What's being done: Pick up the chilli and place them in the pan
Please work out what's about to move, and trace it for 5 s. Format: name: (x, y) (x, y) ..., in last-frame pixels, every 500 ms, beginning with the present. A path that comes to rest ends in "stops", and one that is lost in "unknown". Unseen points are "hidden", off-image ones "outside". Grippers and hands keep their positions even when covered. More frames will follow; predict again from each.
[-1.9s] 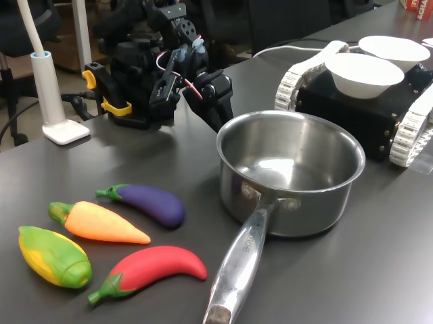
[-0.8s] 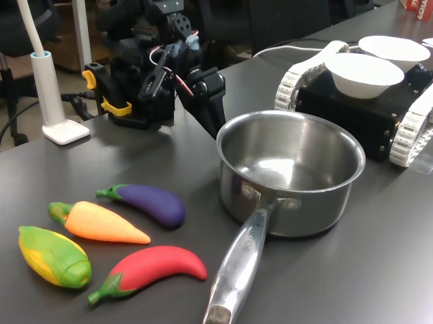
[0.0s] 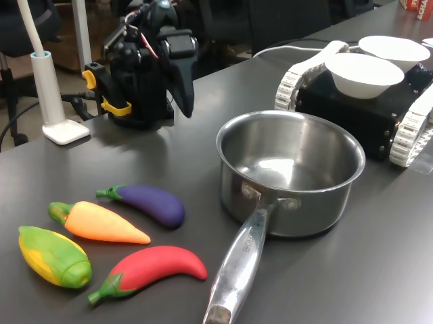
robot's right gripper: (191, 106) (171, 49) (150, 17) (140, 31) (131, 64) (144, 97) (154, 127) (152, 170) (152, 202) (155, 233) (159, 248)

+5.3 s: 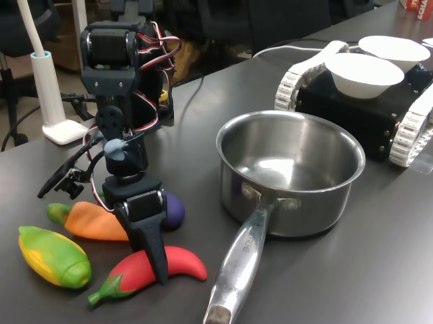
red toy chilli: (149, 270) (149, 269) (148, 263) (138, 224) (128, 135) (165, 60) (240, 36) (282, 55) (294, 99) (299, 132) (296, 134)
robot's right gripper: (168, 248) (163, 251) (153, 251) (152, 219) (134, 107) (154, 30) outside (290, 32) (299, 104) (299, 126) (296, 128)

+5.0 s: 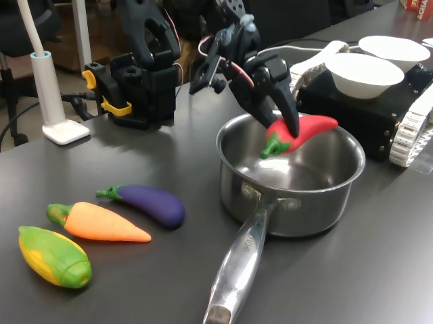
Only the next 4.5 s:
red toy chilli: (296, 134) (299, 180) (292, 197) stops
robot's right gripper: (296, 128) (302, 122) (302, 107) (303, 74) (294, 14) outside (257, 17) (250, 84) (236, 130) (233, 133)

